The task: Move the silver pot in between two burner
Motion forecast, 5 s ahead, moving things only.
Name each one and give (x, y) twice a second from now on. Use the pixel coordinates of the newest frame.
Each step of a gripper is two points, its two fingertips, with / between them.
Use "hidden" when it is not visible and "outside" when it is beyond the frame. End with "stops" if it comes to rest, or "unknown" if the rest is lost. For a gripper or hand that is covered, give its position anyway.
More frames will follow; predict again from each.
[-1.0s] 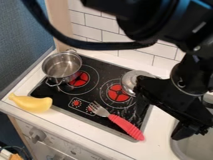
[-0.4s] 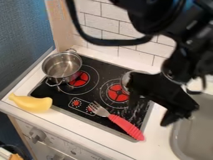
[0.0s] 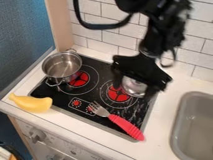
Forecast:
silver pot: (62, 67) (62, 67) (62, 67) (62, 67) (61, 67) (60, 67) (62, 68) (72, 68) (87, 73) (93, 78) (96, 78)
black robot gripper: (116, 88)/(146, 101) (84, 70)/(109, 78) (64, 70)/(87, 75) (58, 75)/(79, 78) (64, 75)/(78, 79) (70, 74)/(77, 78) (75, 74)/(80, 78) (86, 72)/(90, 75) (102, 76)/(106, 80) (109, 81)/(114, 85) (112, 82)/(116, 84)

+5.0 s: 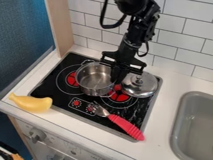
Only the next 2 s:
silver pot: (96, 78) (95, 82) (95, 84) stops
black robot gripper: (112, 82)/(116, 84) (106, 80)/(116, 80) (98, 75)/(117, 74) (90, 61)/(114, 65) (71, 51)/(97, 56)

